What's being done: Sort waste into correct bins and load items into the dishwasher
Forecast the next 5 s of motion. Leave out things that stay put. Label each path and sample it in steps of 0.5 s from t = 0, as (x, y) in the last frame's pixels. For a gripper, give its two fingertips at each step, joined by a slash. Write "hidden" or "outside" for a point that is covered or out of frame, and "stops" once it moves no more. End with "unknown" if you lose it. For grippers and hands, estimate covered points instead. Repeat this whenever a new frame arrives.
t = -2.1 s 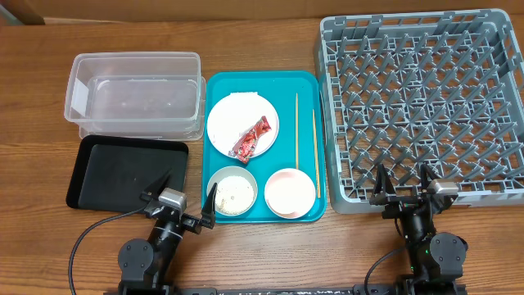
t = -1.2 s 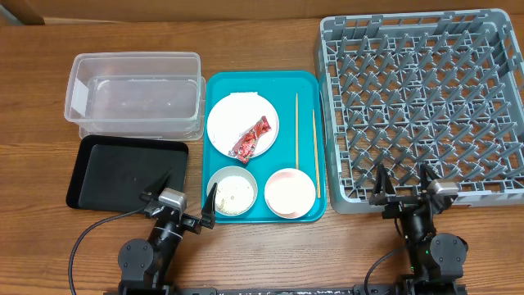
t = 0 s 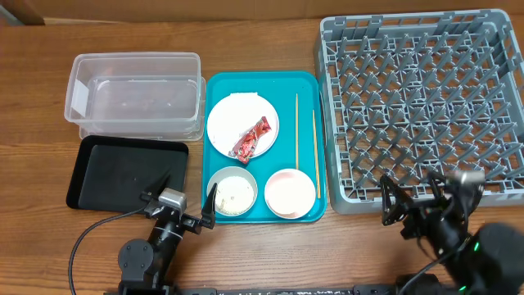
white cup: (288, 193) (288, 193) (287, 195) (286, 196) (287, 194) (287, 193) (287, 193) (287, 193) (287, 193) (281, 179) (271, 155)
robot's left gripper: (173, 171)/(214, 184) (173, 171)/(214, 184) (173, 171)/(214, 184) (173, 171)/(214, 184) (173, 171)/(214, 184) (173, 170)/(215, 184) (201, 181)/(232, 201) (203, 166)/(239, 168) (245, 180)/(280, 180) (269, 184)/(269, 184) (253, 144)/(253, 144)
robot's right gripper: (383, 176)/(427, 170) (348, 162)/(372, 156) (286, 182)/(318, 180) (298, 190)/(306, 190) (313, 172)/(313, 172) (323, 159)/(323, 159) (333, 159)/(357, 158) (332, 158)/(360, 157) (331, 159)/(362, 158) (332, 163)/(363, 162) (319, 158)/(353, 155)

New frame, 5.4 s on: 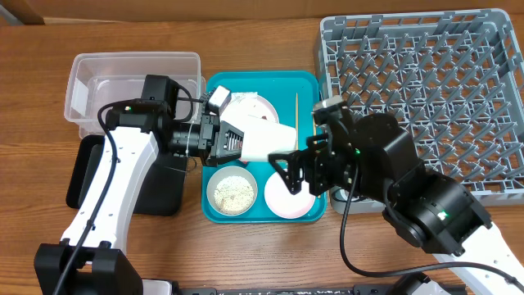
white cup: (264, 138) (264, 143) (265, 148) (266, 152) (309, 164) (355, 177) (363, 180) (359, 179) stops
robot's left gripper: (260, 145)/(260, 145) (260, 150)/(260, 150) (262, 151)/(262, 151) (269, 157)/(269, 157) (265, 165)/(268, 155) (254, 169)/(262, 162) (250, 172)/(260, 166) (242, 175)/(256, 172) (243, 178)/(262, 177) (251, 183)/(251, 183) (245, 191)/(245, 190)
robot's right gripper: (271, 157)/(306, 140) (260, 167)/(287, 138) (263, 168)/(283, 144) (259, 170)/(276, 146) (286, 177)/(307, 157) (359, 161)/(389, 166) (350, 180)/(381, 186) (360, 106)/(404, 120) (370, 127)/(418, 139) stops

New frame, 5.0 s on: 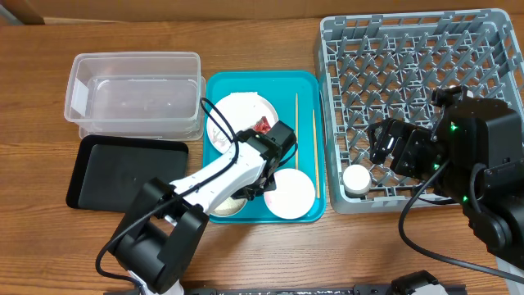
grey bowl: (225, 193) (192, 165) (174, 160) (161, 152) (163, 151) (162, 148) (167, 149) (188, 158) (224, 179) (229, 189) (229, 189)
white rice: (227, 197) (192, 169) (156, 182) (161, 179) (156, 179) stops
robot's left gripper: (244, 191)/(244, 191) (213, 155)/(214, 155) (176, 148)/(177, 147) (158, 140)/(158, 140) (157, 139)/(157, 139) (159, 139)/(159, 139) (164, 137)/(164, 137) (198, 153)/(198, 153) (246, 180)/(246, 180) (233, 183)/(257, 183) (236, 128)/(258, 132)

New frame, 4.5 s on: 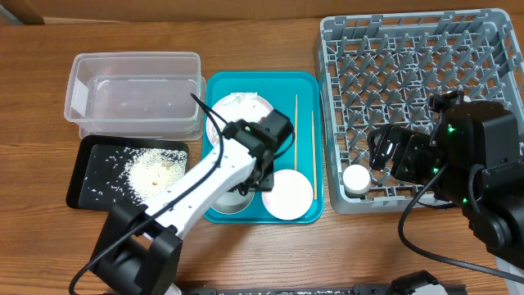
red wrapper: hidden (249, 139) (238, 124) (182, 107) (172, 92) (177, 98) stops
white napkin: (235, 118) hidden (235, 118) (235, 118) (234, 118) (230, 111) (209, 79) (147, 106) stops
robot's left gripper: (233, 183)/(257, 183) (236, 128)/(258, 132) (240, 138)/(240, 138) (166, 91)/(179, 86) (217, 99)/(247, 104) (231, 126)/(231, 126) (180, 77)/(180, 77) (142, 99)/(169, 93) (119, 133)/(156, 127) (80, 192)/(145, 178) (81, 190)/(145, 177)
robot's right gripper: (371, 137)/(419, 148) (370, 138)/(419, 148) (369, 137)/(417, 147) (369, 139)/(417, 150) (369, 140)/(417, 150) (369, 141)/(417, 151) (369, 141)/(418, 151) (369, 141)/(417, 151) (373, 141)/(421, 151) (361, 141)/(406, 147) (336, 138)/(382, 142)

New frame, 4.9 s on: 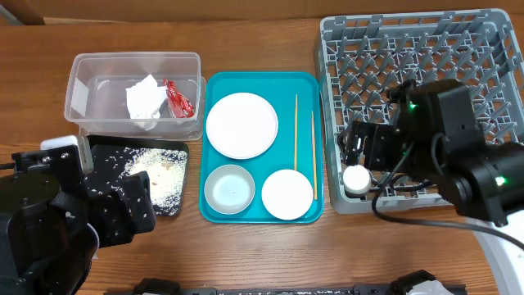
pink bowl: (287, 194) (287, 194) (287, 194) (287, 194) (287, 194) (287, 194) (287, 194) (288, 195) (289, 197) (302, 174) (318, 144)
robot's left gripper: (81, 190)/(145, 177) (81, 190)/(145, 177) (79, 160)/(137, 145) (139, 168)/(183, 166) (163, 175)/(201, 176) stops
robot's right gripper: (339, 139)/(384, 144) (329, 134)/(373, 139) (328, 135)/(372, 140) (328, 135)/(372, 140) (328, 135)/(372, 140) (328, 134)/(372, 140) (295, 172)/(328, 168) (296, 198)/(321, 194) (307, 205)/(317, 203) (317, 201)/(318, 201) (352, 157)/(352, 157)

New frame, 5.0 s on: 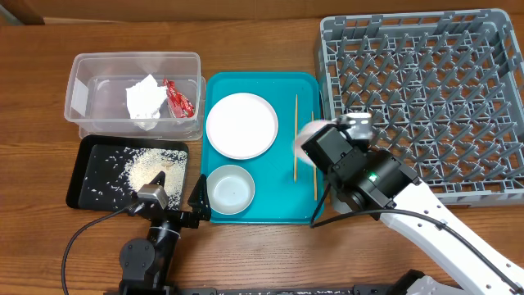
pink bowl: (318, 144) (401, 95) (445, 98) (418, 107) hidden (397, 138) stops
grey bowl: (229, 189) (229, 189) (229, 189) (229, 189) (229, 189) (229, 189) (233, 191) (315, 123) (405, 81) (467, 87) (460, 91)
robot's right gripper: (352, 157)/(352, 157) (425, 128)/(425, 128) (452, 135)/(452, 136) (431, 146)/(431, 146) (372, 121)/(395, 133) (260, 173)/(285, 172) (259, 193)/(265, 192) (309, 144)/(309, 144) (455, 98)/(455, 98) (488, 120)/(488, 120) (462, 105)/(462, 106)

